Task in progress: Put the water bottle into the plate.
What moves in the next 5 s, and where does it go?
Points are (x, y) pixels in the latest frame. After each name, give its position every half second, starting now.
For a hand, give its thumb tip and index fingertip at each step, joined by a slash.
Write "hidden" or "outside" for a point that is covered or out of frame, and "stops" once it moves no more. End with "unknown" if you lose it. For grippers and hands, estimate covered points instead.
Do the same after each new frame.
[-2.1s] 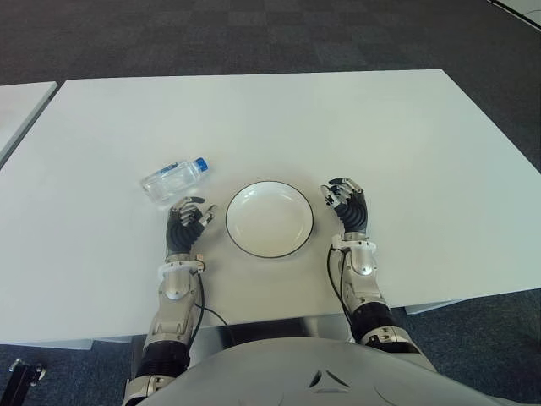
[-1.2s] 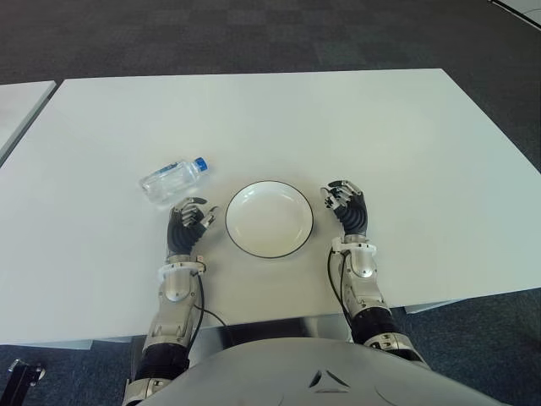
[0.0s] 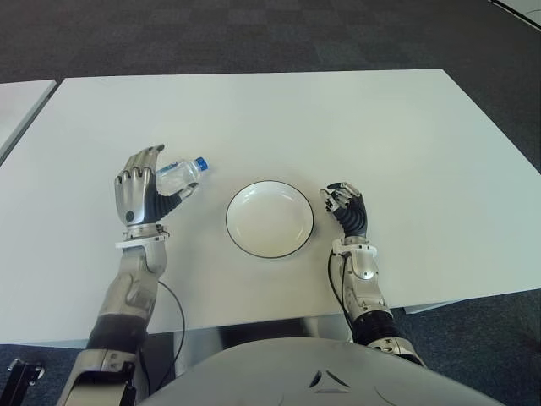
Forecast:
clear water bottle with blue cap: (173, 179) (173, 179) (177, 176) (183, 171) (184, 170) (182, 171) (180, 171) (180, 170) (196, 168) (213, 159) (238, 157)
left robot hand: (197, 184)/(162, 146) (202, 182)/(167, 145) (206, 182)/(176, 151) (209, 179)/(183, 150) (207, 181)/(183, 153) (200, 184)/(178, 157) (199, 184)/(176, 157) (199, 184)/(176, 156) (215, 183)/(192, 155) (232, 177)/(207, 146) (258, 178)/(230, 141)

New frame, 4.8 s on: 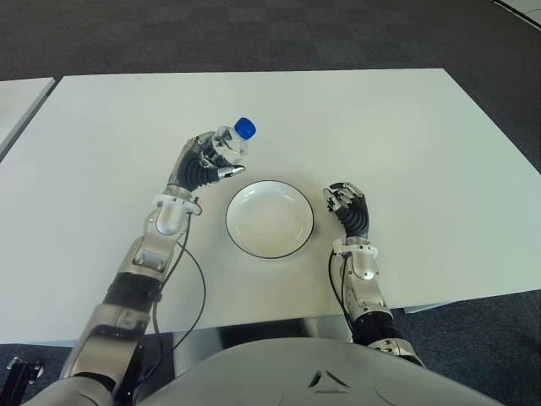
clear water bottle with blue cap: (224, 147) (258, 171) (289, 221) (290, 216) (291, 212) (290, 209) (287, 208) (287, 206) (281, 198) (275, 190) (270, 184)
white plate with dark rim: (270, 219) (270, 219) (270, 219) (271, 208) (273, 198) (273, 194) (273, 192) (272, 191) stops
left robot hand: (244, 168)/(216, 134) (278, 194)/(253, 152) (302, 245)/(291, 202) (301, 238)/(292, 198) (299, 231)/(293, 194) (298, 229)/(295, 186) (296, 228)/(298, 177) (295, 226)/(293, 175) (292, 222)/(287, 172) (290, 219)/(282, 169) (288, 213)/(275, 164)

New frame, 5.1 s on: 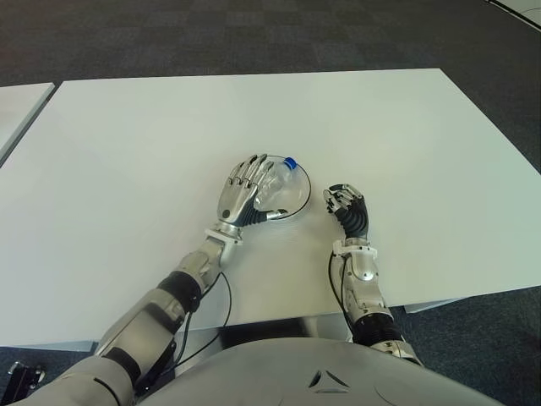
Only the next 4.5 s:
left robot hand: (287, 211)/(273, 162) (282, 206)/(265, 157) (262, 186)/(226, 144) (227, 180)/(183, 155) (210, 191)/(185, 174) (210, 197)/(195, 188) (217, 201)/(205, 193) (224, 204)/(214, 195) (228, 203)/(217, 194) (229, 202)/(218, 194)

